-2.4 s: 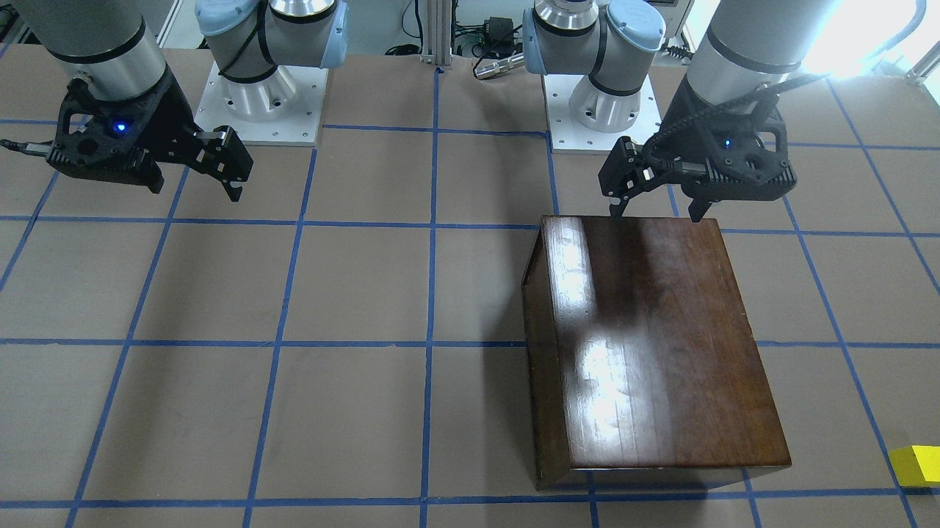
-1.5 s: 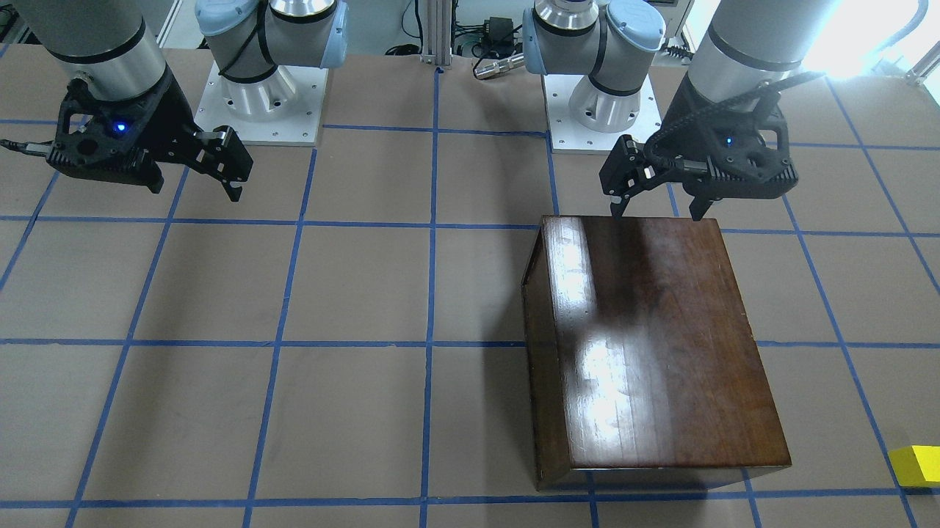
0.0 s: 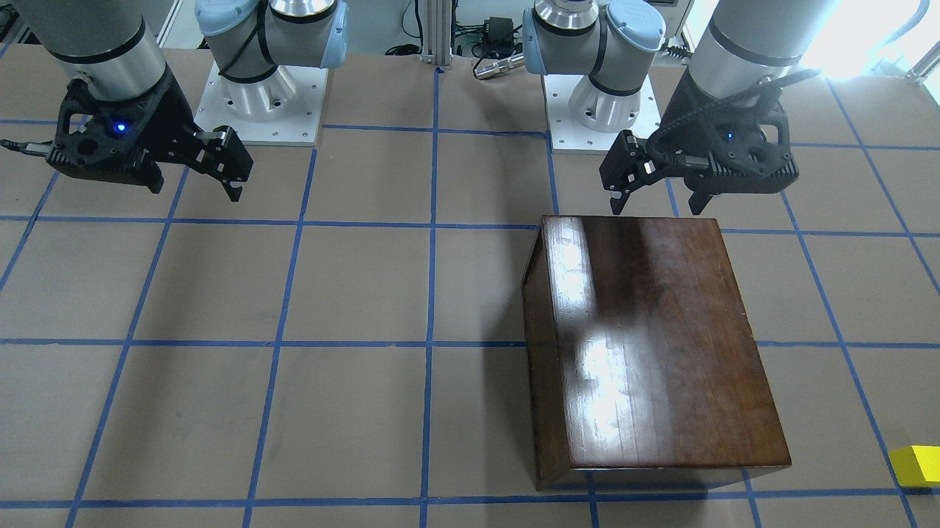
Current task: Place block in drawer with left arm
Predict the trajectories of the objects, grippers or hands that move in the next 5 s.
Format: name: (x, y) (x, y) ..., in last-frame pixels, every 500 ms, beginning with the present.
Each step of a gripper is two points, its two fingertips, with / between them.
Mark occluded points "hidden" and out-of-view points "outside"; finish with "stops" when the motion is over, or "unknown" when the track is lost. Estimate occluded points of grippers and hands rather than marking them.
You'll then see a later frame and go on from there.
robot's left gripper: (688, 211)/(616, 211) (687, 210)/(616, 209) (717, 229)/(648, 230) (792, 264)/(727, 262) (858, 305)/(797, 298) (850, 331)/(799, 322) (822, 344)/(779, 333) (795, 347)/(757, 336) (781, 349)/(745, 339) (772, 352)/(738, 342) (767, 354)/(734, 345)

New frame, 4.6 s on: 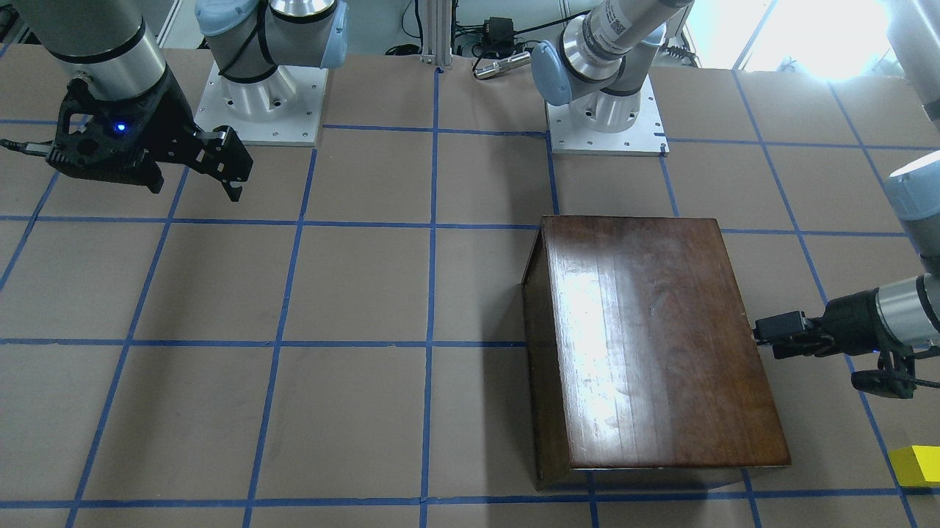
wooden drawer: hidden hidden hidden (688, 345) (705, 345) (720, 345) (734, 346) (746, 346) stops
robot's left gripper: (771, 352)/(736, 342) (768, 354)/(735, 345) (770, 355)/(742, 348) (791, 354)/(760, 347) (811, 349)/(779, 342) (827, 344)/(794, 338) (847, 338)/(812, 333) (861, 334)/(822, 330) (894, 334)/(844, 329) outside/(888, 346) outside/(921, 390)

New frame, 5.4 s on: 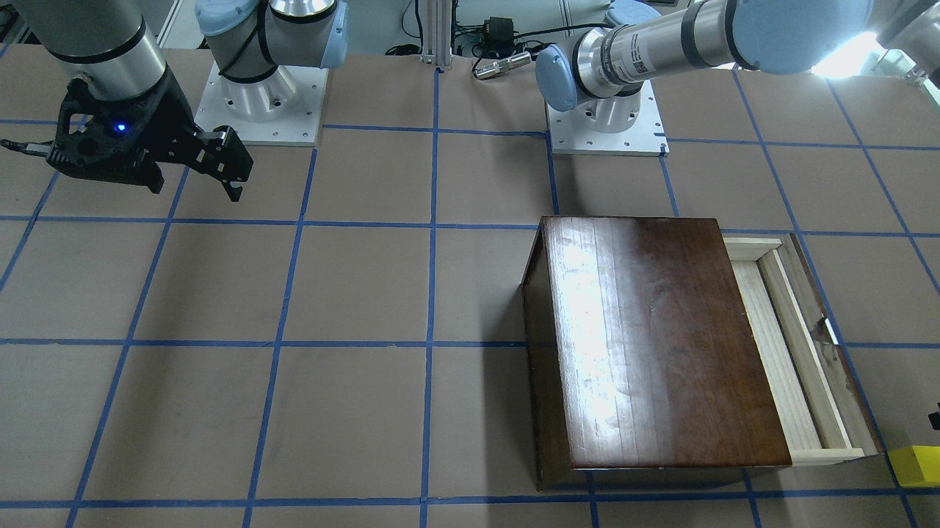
yellow block: (919, 466) (919, 466) (919, 466) (919, 466) (919, 466) (922, 461) (932, 441) (924, 415) (882, 375) (840, 336) (811, 323)
robot's left gripper: outside/(934, 422) outside/(932, 443) outside/(916, 454) outside/(905, 458) outside/(901, 459) (937, 463)/(906, 461) outside/(919, 450) outside/(938, 401) outside/(905, 345) (872, 314)/(837, 312) (812, 316)/(778, 317)

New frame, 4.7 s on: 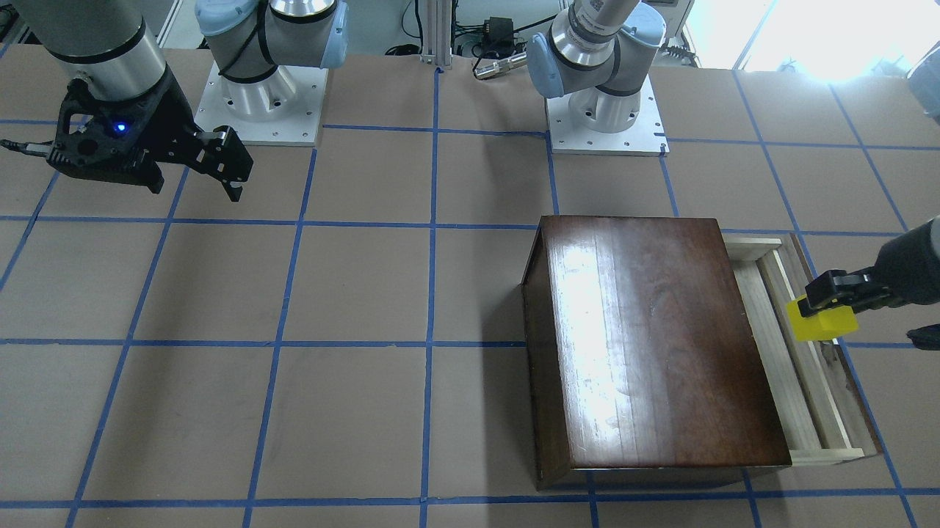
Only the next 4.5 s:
yellow block: (821, 318) (803, 328) (785, 337) (775, 342) stops
robot's left gripper: (840, 311)/(805, 311) (799, 325)/(766, 326) (792, 336)/(758, 337) (819, 328)/(761, 331) (837, 277)/(774, 278) (856, 209)/(786, 210) (810, 195)/(740, 197) (728, 213)/(658, 220) (708, 221)/(635, 225) (707, 221)/(634, 223)

